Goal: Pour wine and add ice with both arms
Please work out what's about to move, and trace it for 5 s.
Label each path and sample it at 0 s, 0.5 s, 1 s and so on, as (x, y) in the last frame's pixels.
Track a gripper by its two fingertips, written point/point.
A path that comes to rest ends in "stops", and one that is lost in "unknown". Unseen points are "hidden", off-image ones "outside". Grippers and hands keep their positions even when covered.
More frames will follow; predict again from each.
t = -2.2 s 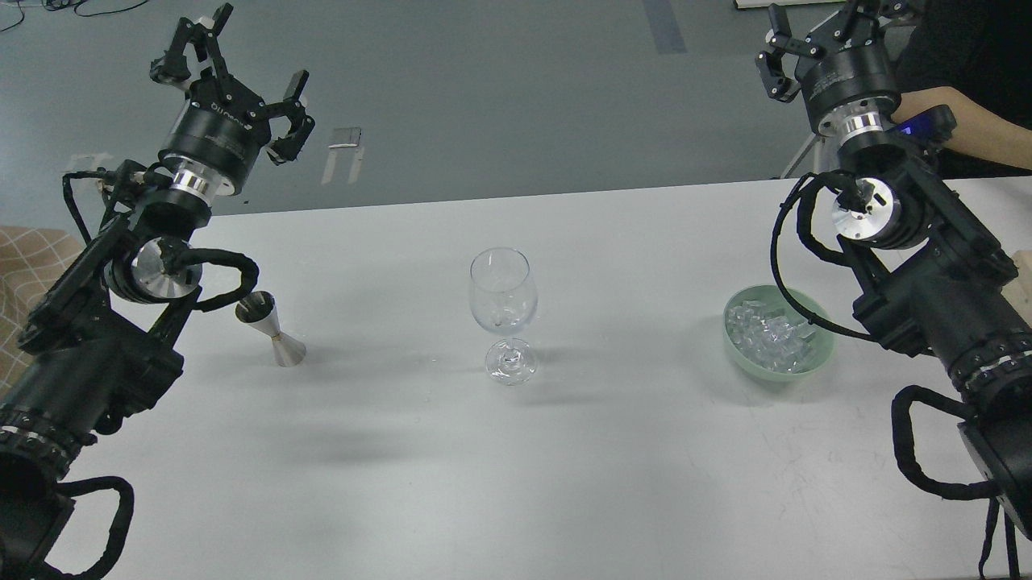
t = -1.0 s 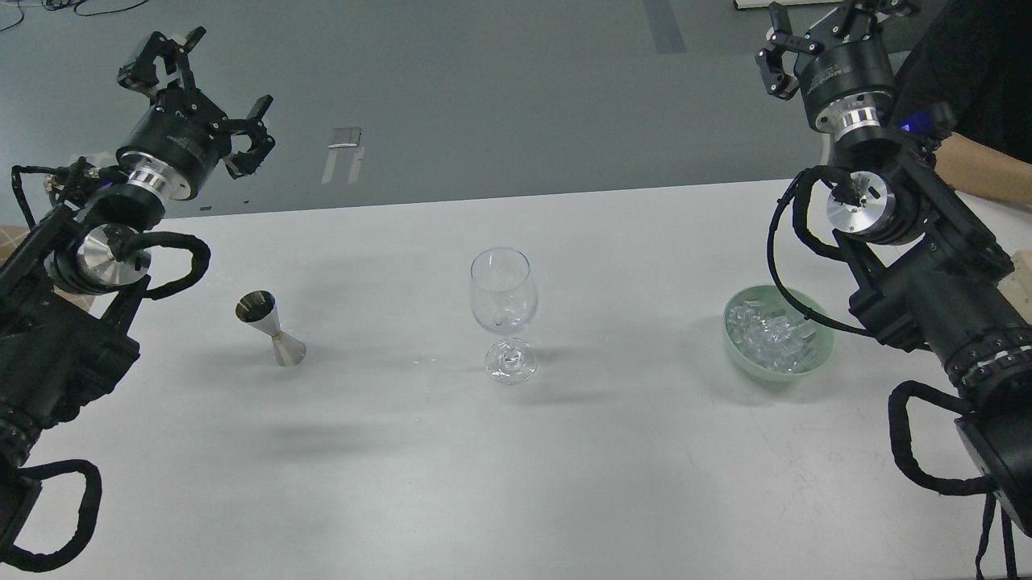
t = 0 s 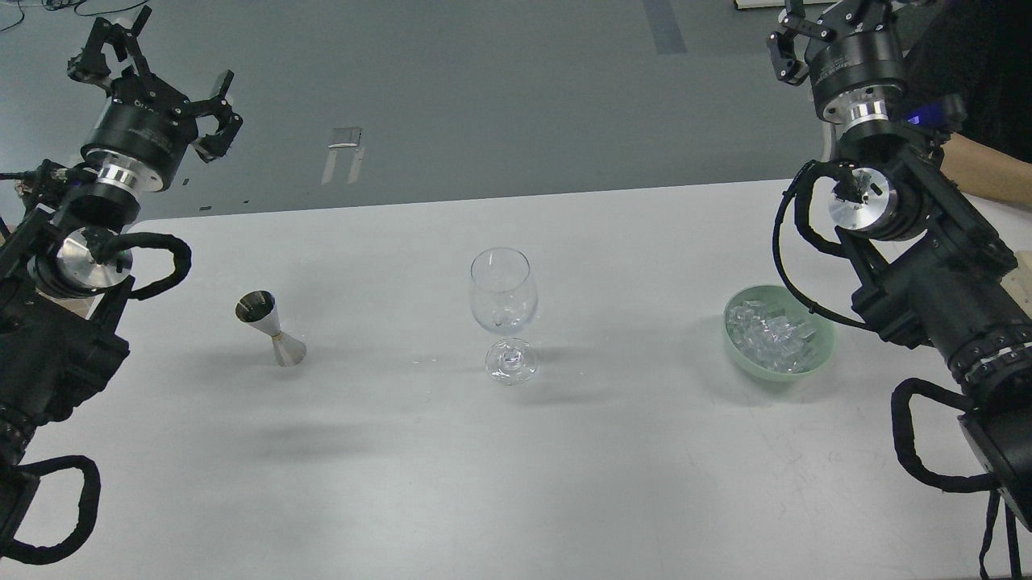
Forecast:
robot's left gripper: (138, 12)/(215, 69) (138, 6)/(217, 65) (141, 7)/(219, 66) outside/(197, 60) (44, 69)/(138, 127) (10, 221)/(106, 261) (76, 330)/(162, 354) (152, 345)/(227, 371) (196, 340)/(265, 362) (230, 329)/(296, 351) (261, 307)/(321, 332)
robot's right gripper: outside outside outside outside outside outside outside outside outside outside/(771, 2) outside/(770, 6)

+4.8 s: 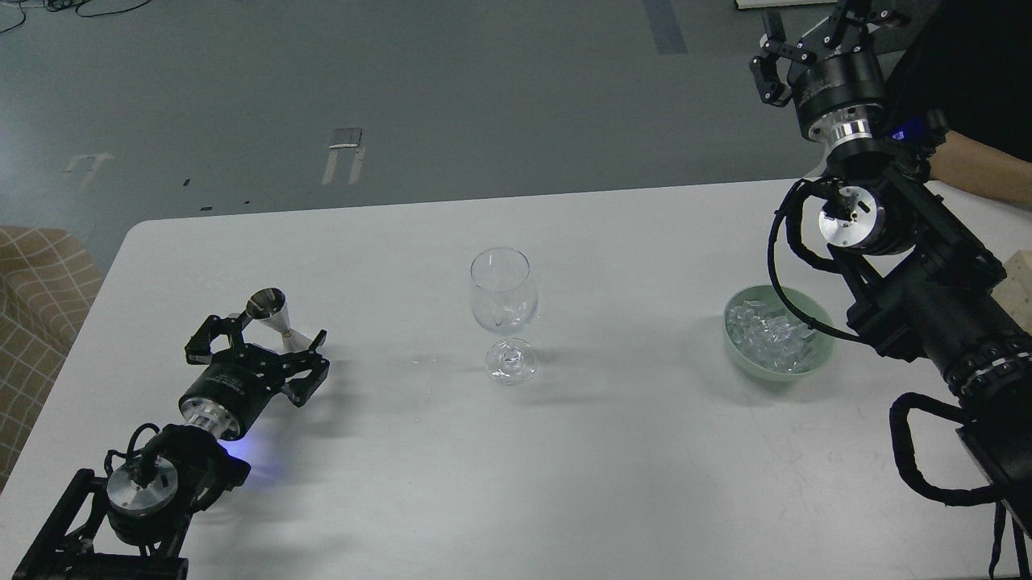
steel jigger: (281, 325) (282, 325) (282, 325) (282, 325) (282, 325) (288, 310) (293, 276) (303, 234) (324, 219) (362, 234) (410, 242)
robot's left gripper: (258, 308)/(319, 333) (260, 306)/(319, 331) (261, 300)/(306, 317) (271, 299)/(304, 312) (281, 300)/(299, 307) (289, 296)/(298, 300) (296, 265)/(298, 266) (316, 220)/(316, 220) (335, 200)/(335, 200) (383, 224)/(383, 224) (429, 232)/(429, 232)

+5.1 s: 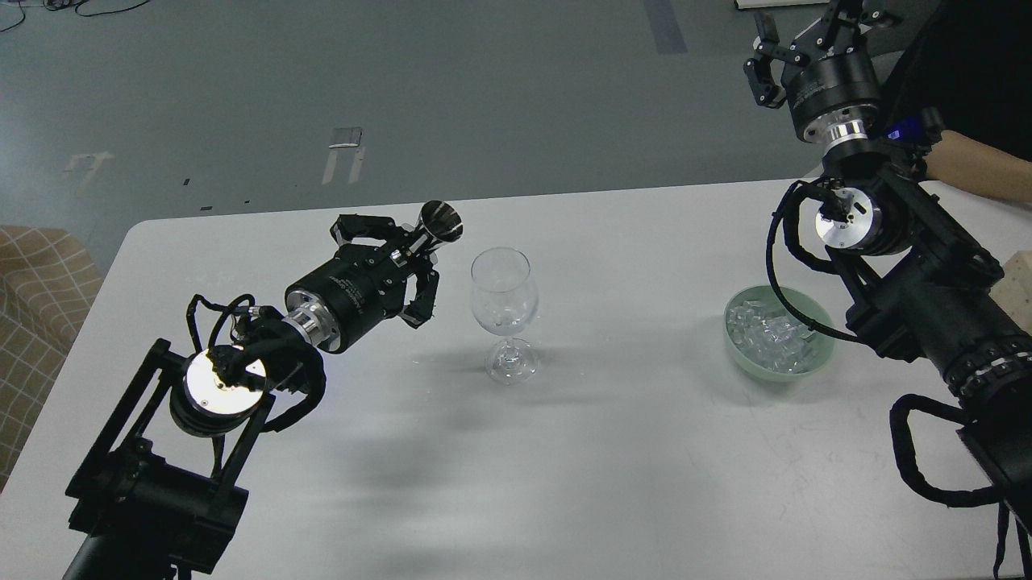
steel jigger: (418, 243) (422, 246) (424, 246) (426, 249) (421, 247) (424, 238) (426, 229) (389, 203) (310, 209) (259, 275) (247, 313)
robot's left gripper: (429, 231)/(429, 231) (430, 235)/(430, 235) (429, 232)/(429, 232) (429, 235)/(429, 235) (413, 226)/(413, 226) (420, 212)/(420, 212) (413, 195)/(413, 195) (399, 171)/(399, 171) (308, 182)/(309, 183) (259, 271)/(264, 273) (243, 300)/(254, 305)

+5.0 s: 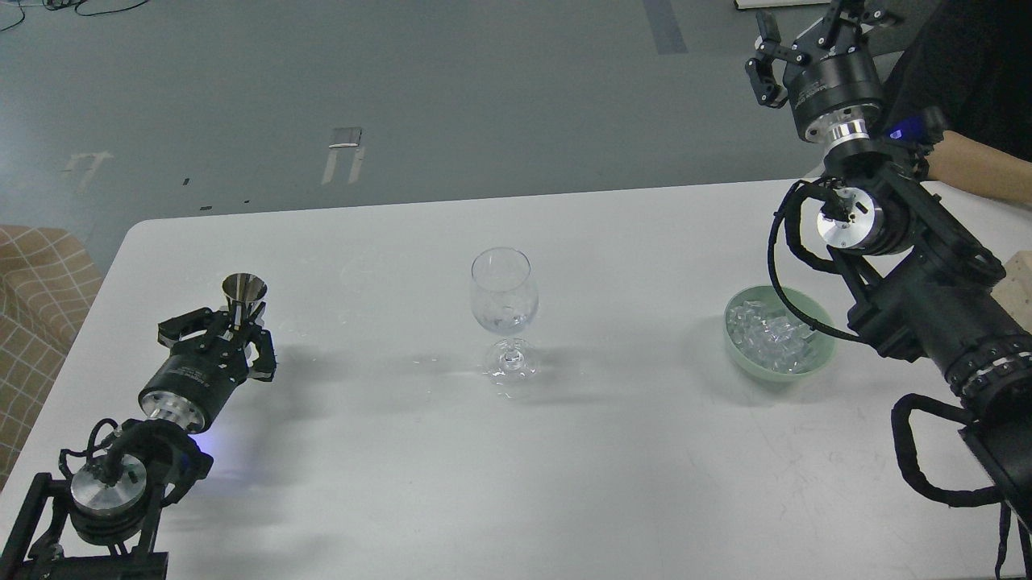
steel jigger: (247, 314) (250, 333) (249, 336) (239, 340) stops
robot's left gripper: (243, 300)/(255, 305) (239, 305)/(269, 315) (224, 303)/(278, 323) (207, 308)/(273, 332) (182, 341)/(249, 368) (68, 338)/(146, 369) outside (13, 23)/(99, 91) (105, 34)/(177, 100) (108, 31)/(181, 97) (108, 20)/(182, 88)
robot's right gripper: outside/(765, 8) outside/(766, 8) outside/(765, 7) outside/(767, 6) outside/(767, 8) outside/(770, 6) outside/(759, 9) (790, 82)/(815, 108) (817, 273)/(864, 249) (776, 312)/(814, 293) (779, 315)/(808, 303)

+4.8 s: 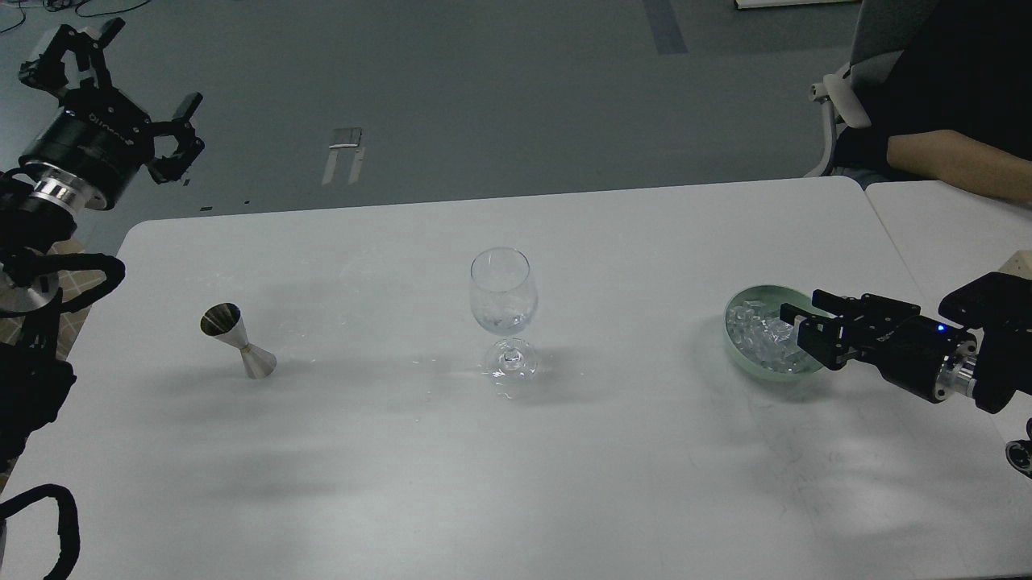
clear ice cube: (774, 324) (774, 324) (774, 324) (774, 324) (776, 325) (772, 233) (658, 184) (550, 213) (514, 242) (502, 250) (506, 308)
robot's right gripper: (782, 312)/(811, 299) (773, 320)/(803, 308) (762, 324)/(789, 313) (762, 328)/(783, 320) (770, 327)/(773, 325) (772, 234)/(775, 232) (644, 170)/(647, 167) (531, 225)/(533, 221) (501, 245)/(504, 241) (488, 256)/(494, 246) (478, 265)/(495, 240)

